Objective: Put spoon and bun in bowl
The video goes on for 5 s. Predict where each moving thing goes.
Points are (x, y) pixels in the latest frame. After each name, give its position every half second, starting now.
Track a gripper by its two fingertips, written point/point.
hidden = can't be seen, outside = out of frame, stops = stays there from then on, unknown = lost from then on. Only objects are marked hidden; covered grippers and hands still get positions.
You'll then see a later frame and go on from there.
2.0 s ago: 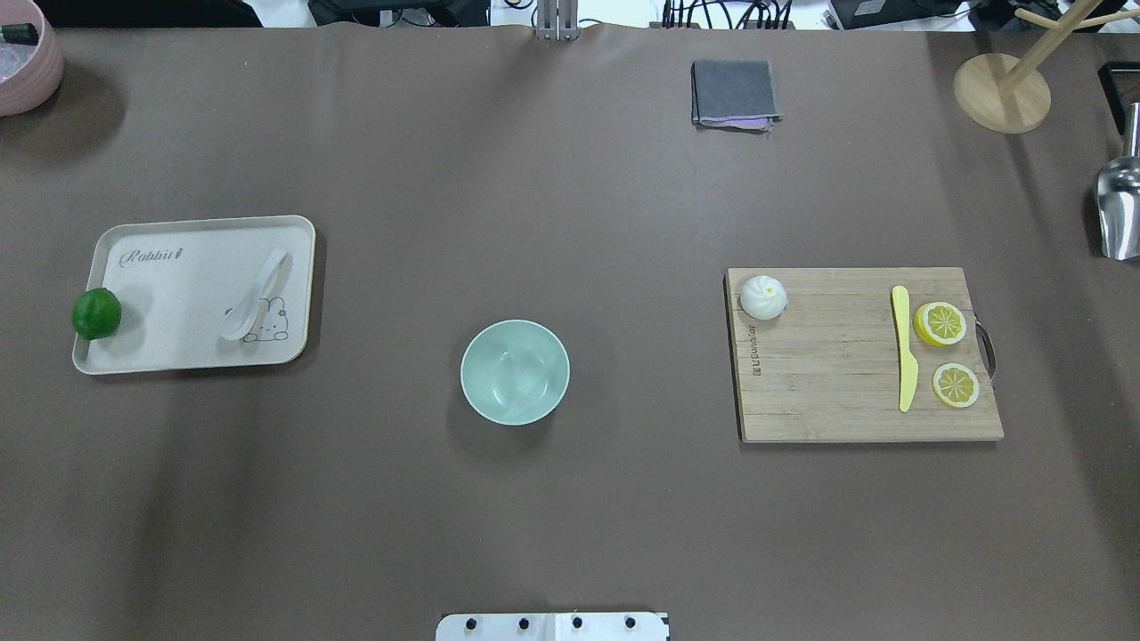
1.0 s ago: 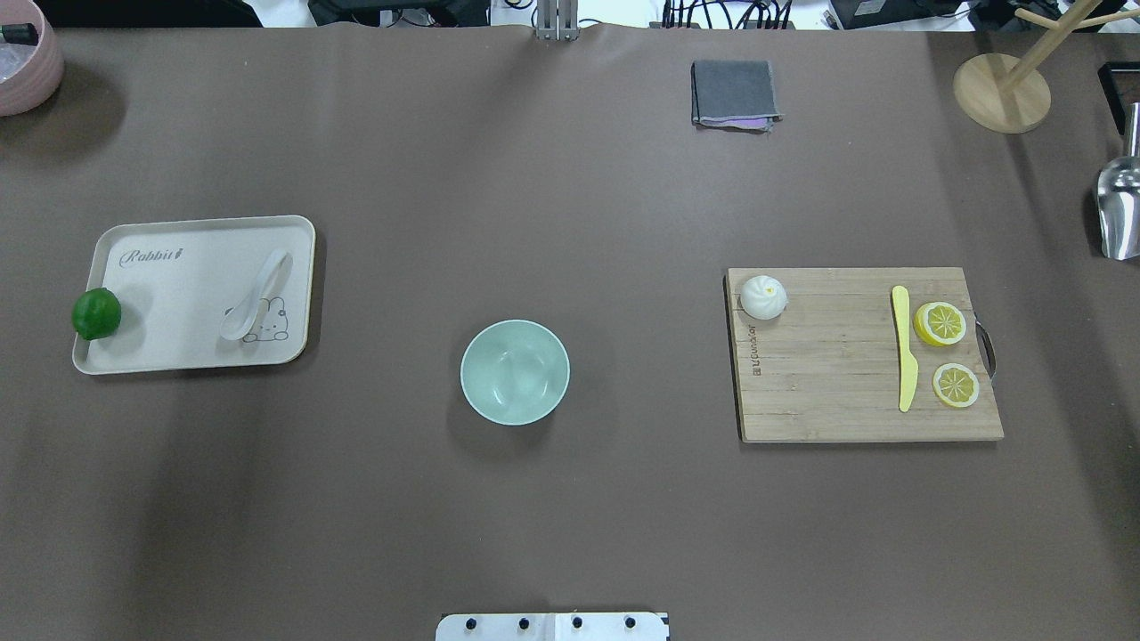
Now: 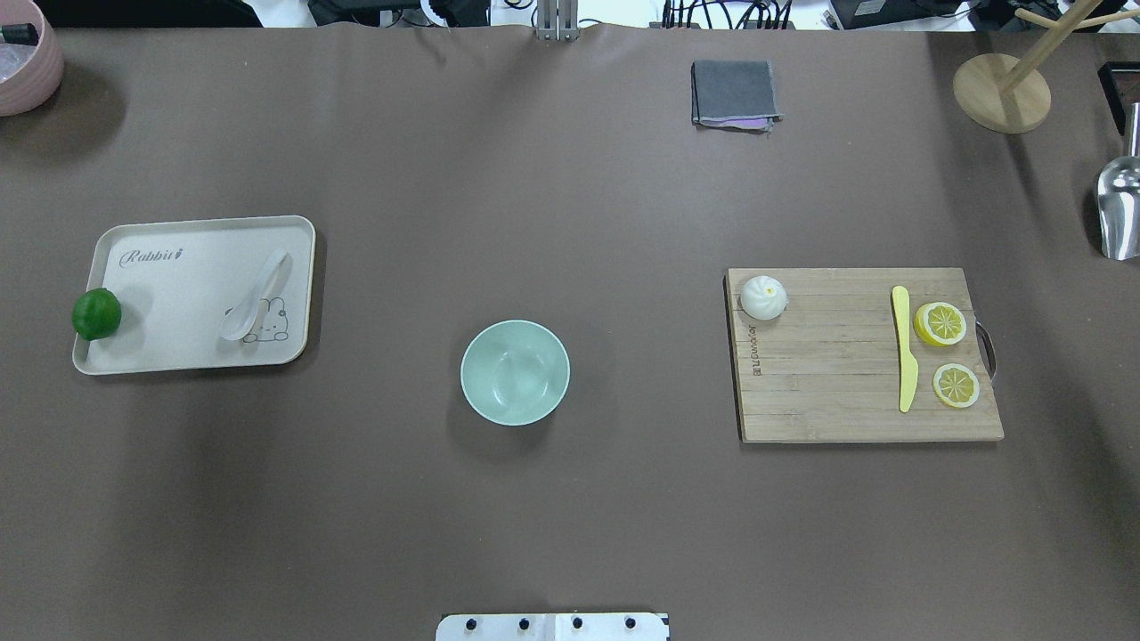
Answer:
white ceramic spoon: (253, 297) (253, 297) (253, 297) (253, 297) (253, 297) (253, 297) (253, 297) (289, 295) (365, 291) (479, 342) (511, 357)
robot's left gripper: outside outside/(44, 187) (81, 186)/(136, 203) (179, 229)/(232, 247) (229, 273)/(276, 291) (238, 286)/(277, 302) (257, 291)/(273, 297) (272, 283)/(276, 285) (352, 278)/(356, 278) (497, 342)/(501, 343) (511, 353)/(516, 353)
robot's right gripper: outside (1010, 201)/(1079, 195) (863, 241)/(932, 241) (836, 252)/(905, 252) stops

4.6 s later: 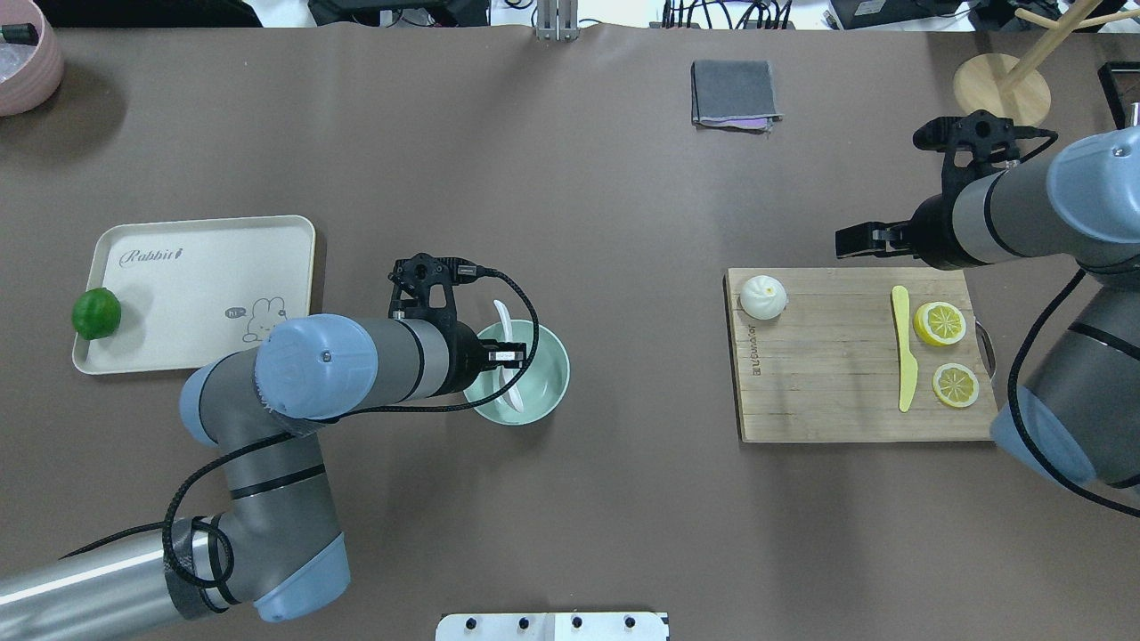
white steamed bun: (762, 297) (762, 297) (762, 297) (762, 297) (762, 297) (762, 297) (762, 297) (762, 299) (760, 302) (737, 296) hidden
robot's left gripper: (508, 350)/(512, 350) (511, 353)/(515, 353) (487, 339)/(518, 342) (361, 250)/(419, 261) (134, 182)/(188, 208) (48, 179)/(101, 211) stops
robot's right gripper: (840, 251)/(910, 250) (840, 250)/(911, 249) (838, 251)/(908, 250) (812, 255)/(882, 260) (762, 284)/(834, 286) (729, 289)/(791, 286) (728, 283)/(782, 279) (739, 287)/(786, 283) (745, 299)/(780, 295) (722, 288)/(735, 287) (584, 306)/(597, 310)

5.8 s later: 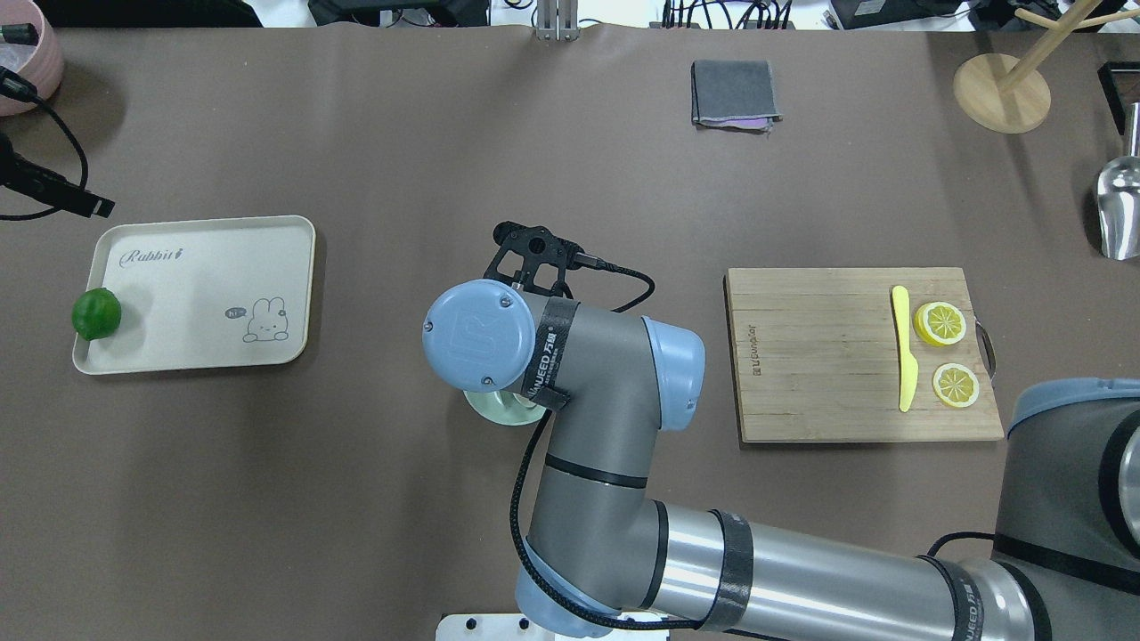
robot's left gripper: (54, 180)/(108, 209) (52, 182)/(106, 210) outside/(24, 202) outside outside outside stops
robot's right gripper: (513, 325)/(546, 335) (513, 290)/(585, 304) (679, 184)/(753, 177) (946, 141)/(1019, 122) outside outside outside stops

